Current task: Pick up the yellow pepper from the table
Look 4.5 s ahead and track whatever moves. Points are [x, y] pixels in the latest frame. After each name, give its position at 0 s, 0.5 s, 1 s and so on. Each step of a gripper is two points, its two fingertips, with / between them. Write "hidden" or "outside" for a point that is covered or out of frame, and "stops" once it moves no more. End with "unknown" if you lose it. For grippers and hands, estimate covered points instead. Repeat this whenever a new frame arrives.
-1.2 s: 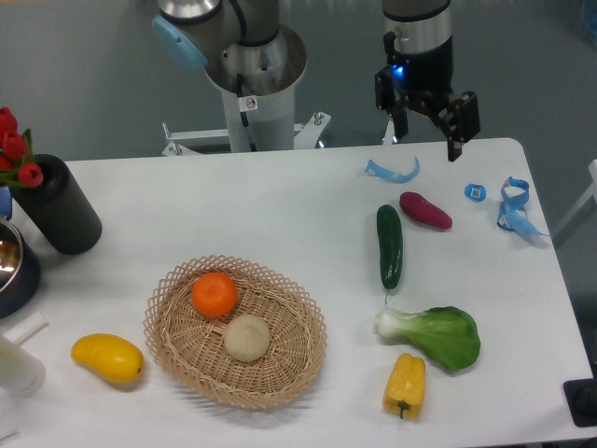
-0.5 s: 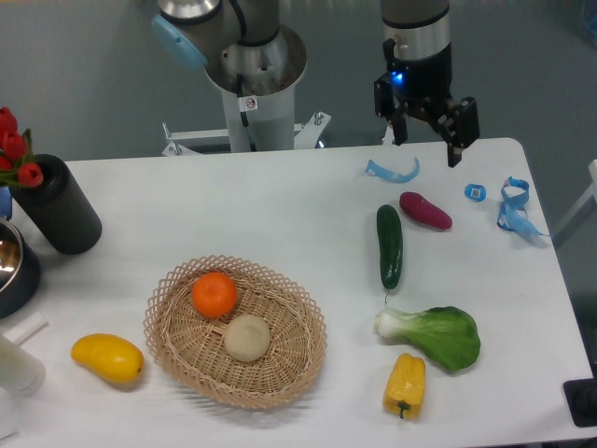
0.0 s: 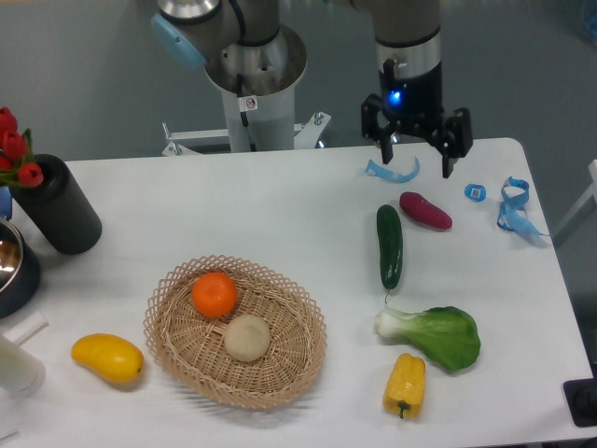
yellow pepper: [405, 385] [405, 385] [405, 385] [405, 385] [405, 385] [405, 385] [404, 386] [398, 368] [388, 324] [378, 279]
gripper: [450, 171]/[395, 159] [431, 222]/[370, 216] [451, 297]/[391, 290] [454, 336]/[397, 326] [454, 359]/[398, 348] [440, 376]/[387, 363] [436, 380]/[383, 366] [416, 383]/[398, 378] [428, 358]/[413, 354] [388, 279]/[374, 273]

